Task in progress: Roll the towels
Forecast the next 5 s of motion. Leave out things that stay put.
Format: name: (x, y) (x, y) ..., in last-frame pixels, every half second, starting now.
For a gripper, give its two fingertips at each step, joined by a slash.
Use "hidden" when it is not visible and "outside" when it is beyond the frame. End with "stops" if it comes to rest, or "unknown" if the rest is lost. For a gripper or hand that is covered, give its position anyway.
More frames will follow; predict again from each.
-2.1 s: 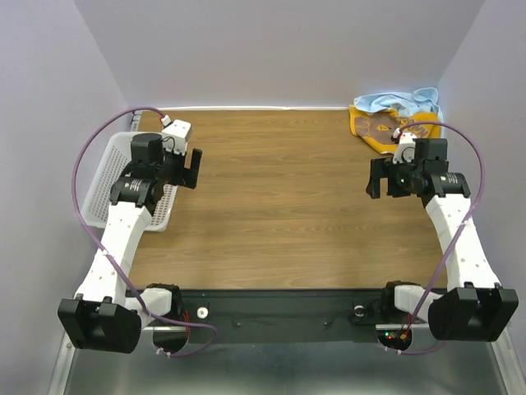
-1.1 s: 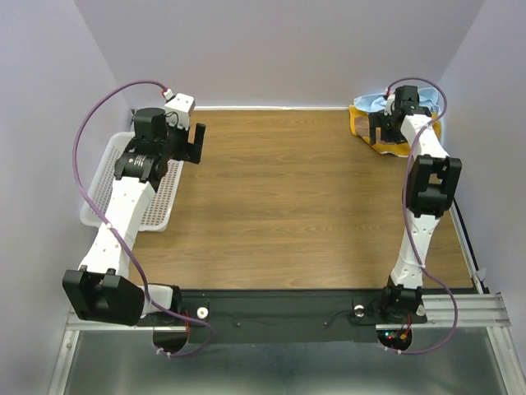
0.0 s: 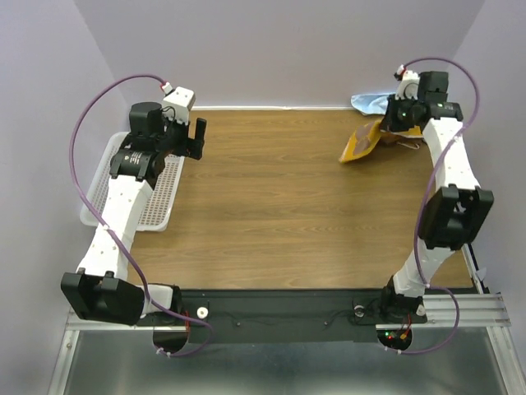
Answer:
yellow and brown bear towel: (381, 137) (339, 191) (311, 191) (305, 191) (312, 188) (322, 185) (331, 182) (338, 182) (338, 182) (335, 177) (325, 155)
robot's left gripper: (175, 132)/(204, 141) (191, 136)/(216, 148) (207, 134)/(228, 148) (243, 169)/(253, 185) (243, 178)/(253, 195) (248, 182)/(258, 200) (257, 183)/(265, 200) (277, 194)/(280, 204) (286, 188)/(292, 203) (282, 190)/(282, 190) (266, 151)/(266, 151)
robot's right gripper: (379, 127)/(379, 127) (315, 199)/(315, 199) (274, 185)/(285, 180) (359, 181)/(371, 180) (360, 193)/(369, 193) (368, 174)/(368, 174) (374, 142)/(374, 142) (379, 146)/(379, 146) (379, 146)/(379, 146) (383, 147)/(383, 147) (399, 130)/(399, 130)

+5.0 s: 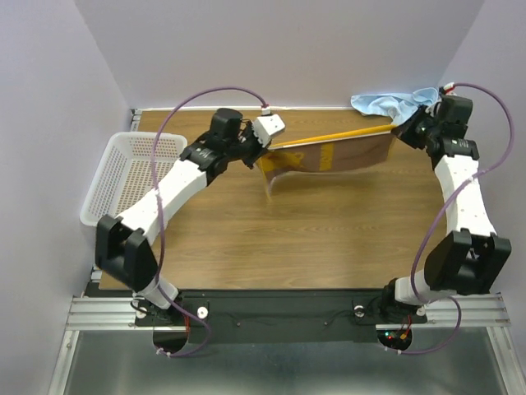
yellow and brown bear towel: (325, 155) (314, 179) (300, 196) (283, 188) (287, 190) (297, 197) (297, 198) stops
robot's left gripper: (266, 151)/(266, 151) (253, 181)/(253, 181) (238, 148)/(247, 156) (215, 149)/(222, 153) (223, 190)/(226, 192) (226, 223)/(227, 225) (233, 191)/(236, 196) (232, 207)/(233, 209) (223, 208)/(231, 221) (215, 117)/(234, 134) (222, 145)/(229, 149)
robot's right gripper: (399, 130)/(399, 130) (403, 156)/(403, 156) (374, 167)/(394, 178) (357, 163)/(366, 164) (343, 205)/(351, 204) (361, 229)/(368, 225) (361, 197)/(372, 191) (352, 213)/(361, 209) (351, 212)/(364, 205) (357, 146)/(380, 139) (365, 170)/(376, 168)

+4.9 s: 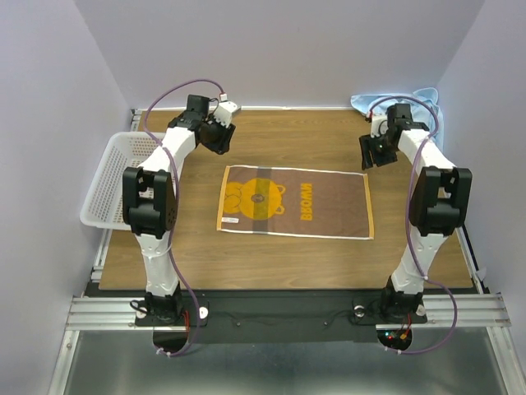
robot's left gripper: (222, 144)/(230, 149) (224, 147)/(230, 151) (226, 157)/(232, 160) (226, 160)/(232, 164) (227, 166)/(230, 167) (226, 162)/(226, 162) (218, 164)/(218, 164) (214, 200)/(214, 200) (217, 215)/(217, 215) (215, 209)/(217, 217) (219, 202)/(222, 211)
robot's right gripper: (363, 168)/(377, 165) (365, 177)/(372, 176) (365, 175)/(365, 175) (363, 175)/(363, 175) (363, 173)/(363, 173) (364, 163)/(364, 163) (370, 169)/(370, 169) (369, 204)/(369, 204) (368, 209)/(368, 209) (368, 212)/(374, 208) (365, 198)/(372, 194)

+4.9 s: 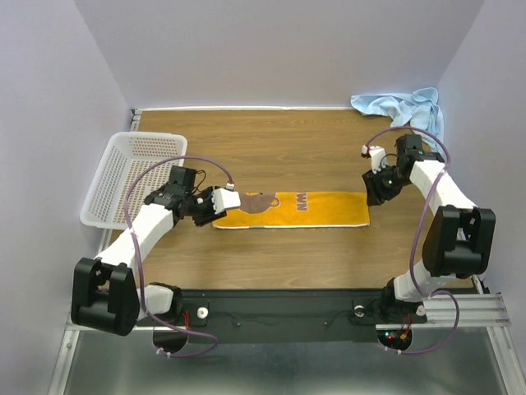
yellow and brown bear towel: (291, 210) (291, 210) (291, 205) (293, 203) (293, 203) (293, 203) (293, 198) (282, 200) (279, 201) stops
robot's left gripper: (216, 207)/(218, 218) (225, 194)/(228, 197) (229, 187)/(231, 189) (225, 172)/(233, 176) (223, 172)/(233, 177) (223, 171)/(233, 176) (222, 171)/(235, 178) stops
robot's right gripper: (368, 204)/(375, 199) (361, 205)/(364, 204) (366, 205)/(368, 204) (370, 192)/(379, 190) (364, 211)/(372, 211) (365, 210)/(365, 210) (362, 185)/(362, 185) (314, 193)/(314, 193) (304, 197)/(304, 197) (301, 198)/(301, 198) (298, 199)/(298, 199)

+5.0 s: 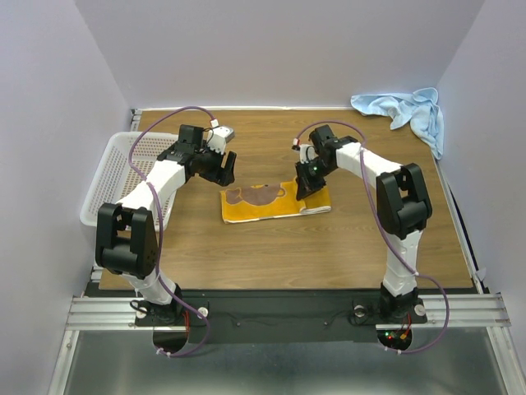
robot's left gripper: (218, 172)/(234, 180) (221, 174)/(233, 179) (233, 198)/(238, 200) (244, 173)/(250, 176) (244, 160)/(254, 165) (247, 180)/(252, 182) (261, 159)/(271, 165) (231, 113)/(252, 126) (256, 204)/(260, 228) (279, 235)/(277, 254) (279, 248)/(279, 248)
robot's right gripper: (298, 199)/(298, 199) (292, 198)/(301, 196) (312, 194)/(314, 194) (299, 229)/(304, 228) (306, 205)/(310, 204) (307, 226)/(308, 225) (298, 235)/(300, 235) (283, 212)/(285, 212) (280, 222)/(282, 223) stops

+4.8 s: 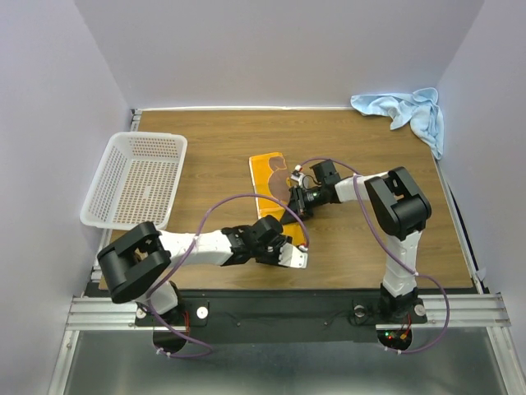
robot's left gripper: (279, 244)/(277, 254) (281, 251)/(281, 251) (280, 243)/(280, 243) (278, 221)/(278, 221) (275, 217)/(275, 217) (276, 216)/(276, 216) (276, 215)/(276, 215) (258, 197)/(260, 210) (272, 223)/(269, 244) (274, 219)/(272, 234) (277, 227)/(277, 230)
robot's right gripper: (281, 223)/(282, 224) (285, 231)/(285, 231) (281, 208)/(282, 208) (282, 218)/(283, 218) (283, 208)/(287, 209) (286, 205)/(293, 204) (289, 217)/(293, 216) (290, 219)/(291, 219) (288, 219)/(289, 219) (286, 219)/(287, 219) (284, 217)/(291, 216)

